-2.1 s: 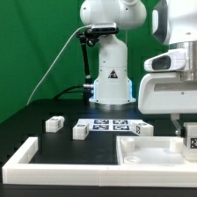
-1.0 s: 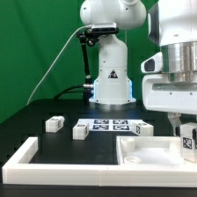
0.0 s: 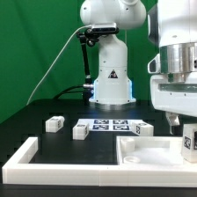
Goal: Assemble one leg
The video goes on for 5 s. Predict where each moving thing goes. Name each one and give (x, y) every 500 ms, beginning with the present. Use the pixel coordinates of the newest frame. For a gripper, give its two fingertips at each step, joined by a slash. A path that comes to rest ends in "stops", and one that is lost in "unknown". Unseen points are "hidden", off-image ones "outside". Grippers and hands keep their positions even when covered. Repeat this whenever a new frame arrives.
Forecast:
gripper: (179, 136)/outside (174, 136)/outside (172, 137)/outside (176, 137)/outside (178, 138)/outside (184, 138)/outside (186, 138)/outside (189, 138)/outside (193, 138)/outside (182, 136)/outside (177, 138)/outside

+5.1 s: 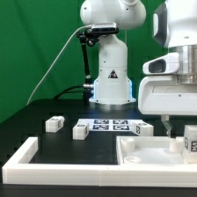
white table leg with markers: (193, 144) (193, 144) (193, 144) (192, 144) (191, 144) (192, 144) (193, 144) (192, 144) (192, 144) (191, 144) (188, 144)
gripper: (176, 138)/outside (177, 138)/outside (187, 138)/outside (185, 137)/outside (189, 137)/outside (193, 137)/(195, 140) (187, 135)/outside (182, 136)/outside (178, 137)/outside (174, 139)/outside (180, 139)/(195, 139)

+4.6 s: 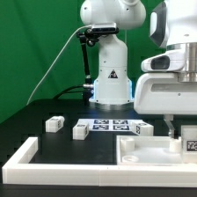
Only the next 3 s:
gripper: (177, 139)/outside (179, 139)/(195, 139) (181, 139)/(195, 140) (184, 139)/(193, 141) (191, 138)/(194, 141) (191, 139)/(188, 141) (189, 138)/(185, 142)

